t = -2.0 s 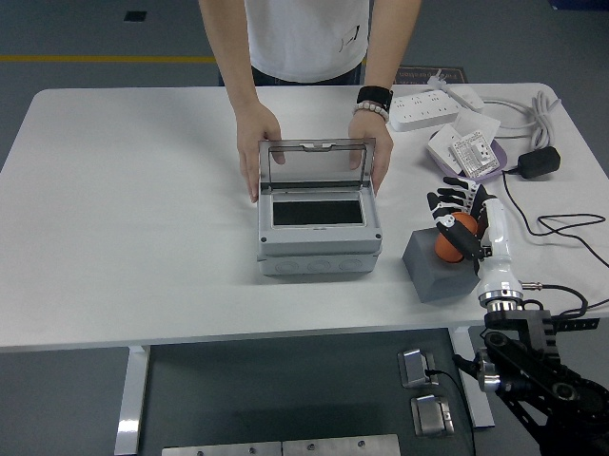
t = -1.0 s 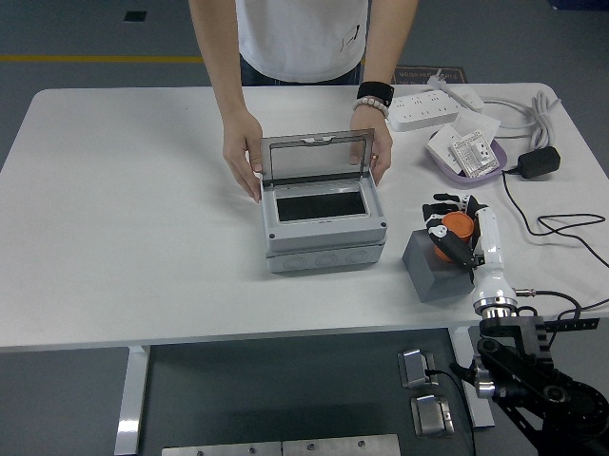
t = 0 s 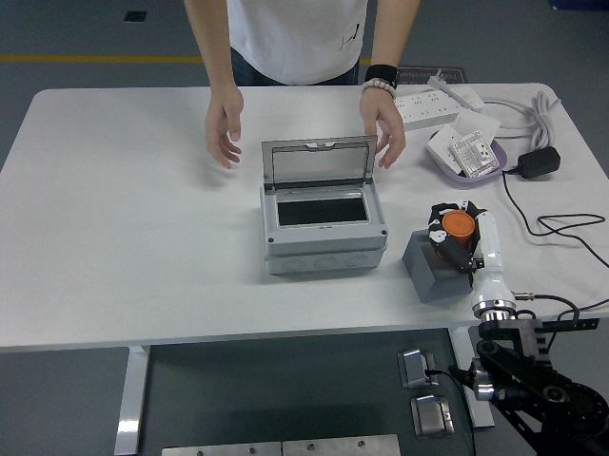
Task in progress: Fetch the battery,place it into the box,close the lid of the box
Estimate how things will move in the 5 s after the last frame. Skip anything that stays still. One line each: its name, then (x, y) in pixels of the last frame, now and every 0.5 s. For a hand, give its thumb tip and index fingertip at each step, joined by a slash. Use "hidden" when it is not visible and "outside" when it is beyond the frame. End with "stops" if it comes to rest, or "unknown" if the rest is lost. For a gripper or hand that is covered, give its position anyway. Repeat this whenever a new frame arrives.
orange cylindrical battery: (455, 237) (455, 236) (456, 230) (446, 202) (430, 188) (393, 192) (350, 198) (331, 194) (325, 192) (329, 192) (346, 209)
five-fingered robot hand: (431, 234)/(433, 208) (431, 232)/(433, 207) (431, 223)/(433, 198) (419, 203)/(419, 177) (403, 196)/(400, 169) (369, 205)/(365, 181) (329, 216)/(323, 193) (311, 213)/(305, 190) (305, 211)/(298, 187) (303, 205)/(299, 182) (293, 196)/(296, 178)
human hand on the left: (235, 139)/(237, 162) (179, 47)/(177, 58) (205, 32)/(201, 37) outside outside outside outside outside outside outside outside
human hand on the right: (371, 149)/(386, 167) (337, 79)/(338, 96) (344, 59)/(342, 66) outside outside outside (326, 16)/(329, 22) (301, 99)/(309, 121) (297, 142)/(308, 165) (294, 142)/(305, 169) (292, 141)/(305, 170)

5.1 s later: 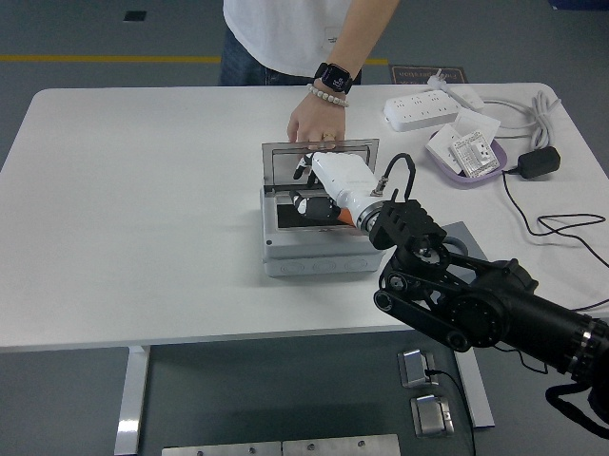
orange cylindrical battery: (349, 212) (350, 213) (341, 213) (306, 215) hidden hidden hidden hidden hidden hidden hidden
transparent hinged box lid: (320, 164) (319, 164) (319, 164) (319, 164) (319, 164) (319, 164) (319, 165) (319, 169) (320, 179) (322, 207) (322, 207)
five-fingered robot hand: (291, 194)/(295, 177) (295, 153)/(301, 142) (302, 143)/(306, 135) (311, 125)/(316, 117) (318, 114)/(323, 106) (316, 108)/(327, 105) (305, 107)/(323, 108) (296, 140)/(316, 139) (302, 155)/(322, 151) (303, 159)/(324, 153) (369, 122)/(378, 110)
human hand on the left: outside outside (240, 158)/(244, 181) (254, 180)/(240, 190) (176, 48)/(172, 56) outside outside outside outside outside outside

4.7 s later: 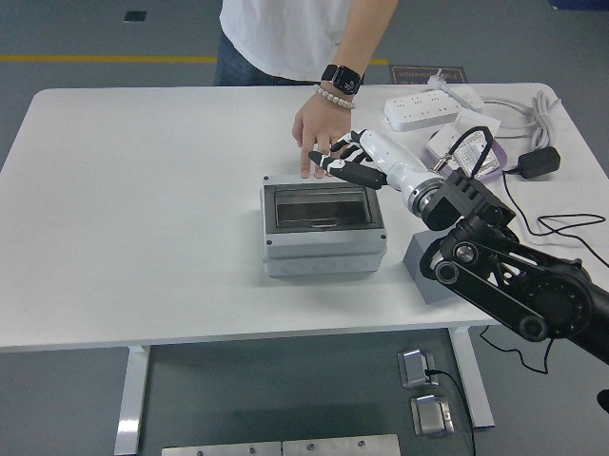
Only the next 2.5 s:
five-fingered robot hand: (310, 154)/(331, 149) (408, 101)/(409, 85) (505, 55)/(482, 53) (535, 61)/(508, 70) (519, 128)/(507, 97) (509, 139)/(502, 102)
human hand on the left: outside outside outside (211, 54)/(209, 61) (218, 82)/(215, 89) (294, 157)/(261, 202)
human hand on the right: (299, 145)/(304, 177) (299, 146)/(304, 177) (300, 146)/(304, 177) (310, 145)/(314, 168) (368, 175)/(394, 204) (359, 180)/(384, 209)

